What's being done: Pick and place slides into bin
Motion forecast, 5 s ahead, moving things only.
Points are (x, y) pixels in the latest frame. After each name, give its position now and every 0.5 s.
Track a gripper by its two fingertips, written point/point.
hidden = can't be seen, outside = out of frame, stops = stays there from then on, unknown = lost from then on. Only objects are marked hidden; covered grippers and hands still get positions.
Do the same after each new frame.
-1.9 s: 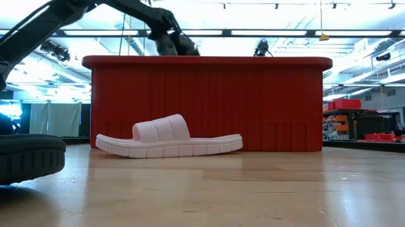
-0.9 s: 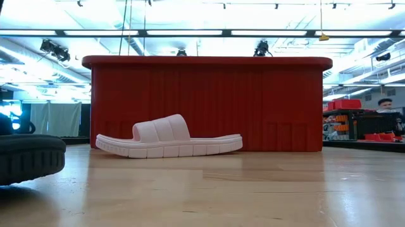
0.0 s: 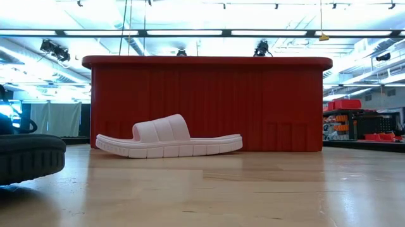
black slide sandal: (25, 155) (25, 152) (27, 155) (30, 165) (81, 102) (133, 39) (163, 1) hidden hidden hidden hidden
robot's left gripper: outside outside outside outside outside outside (158, 12)/(158, 12) (136, 83)/(136, 83) (135, 115)/(134, 114) (137, 114)/(134, 116) (137, 98)/(128, 102)

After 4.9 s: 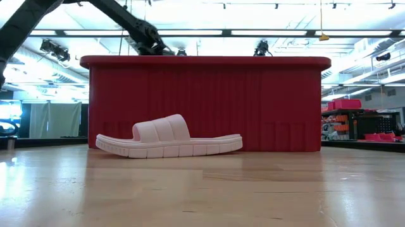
pink slide sandal: hidden hidden hidden hidden hidden hidden hidden (368, 24) (289, 24) (242, 23) hidden
robot's left gripper: (136, 104)/(129, 108) (158, 45)/(158, 51) outside outside outside outside outside outside outside outside outside
robot's right gripper: outside outside outside outside outside outside outside outside outside (236, 39)/(236, 39) (240, 89)/(240, 89)

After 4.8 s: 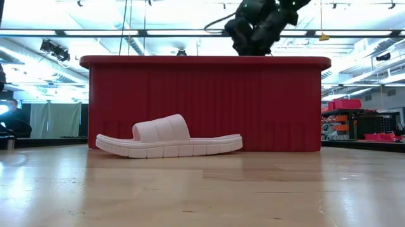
robot's left gripper: outside outside outside outside outside outside outside outside outside (115, 34)/(122, 26) (127, 105)/(140, 88)
robot's right gripper: (235, 74)/(235, 74) (243, 105)/(243, 105) (244, 104)/(250, 110) (241, 25)/(243, 34) outside outside outside outside outside outside outside

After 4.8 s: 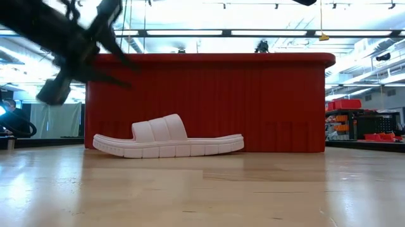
pink slide sandal: (167, 141) (167, 141) (171, 139) (179, 140) (191, 136) (259, 8) hidden hidden hidden hidden hidden
robot's left gripper: (132, 86)/(140, 74) (126, 124)/(142, 105) (142, 126)/(156, 110) (153, 134)/(165, 119) (175, 117)/(176, 115) outside outside outside outside outside outside

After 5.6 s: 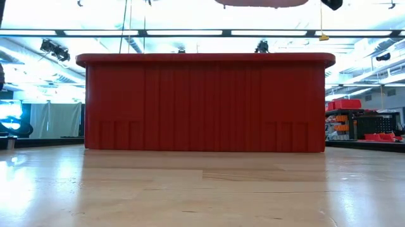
robot's right gripper: outside/(296, 1) (275, 11)/(276, 15) (249, 77)/(252, 81) (254, 97)/(259, 101) (248, 100)/(256, 105) (234, 83)/(240, 87) outside outside outside outside outside

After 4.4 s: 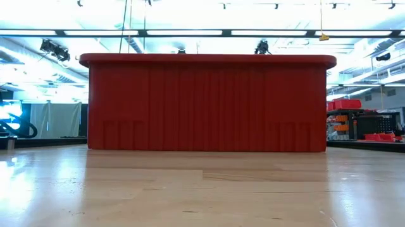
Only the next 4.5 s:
robot's right gripper: outside outside outside outside/(338, 3) (333, 2)/(323, 15) outside/(334, 2) outside/(352, 4) (362, 19)/(345, 36) (363, 24)/(346, 41) (363, 24)/(346, 41)

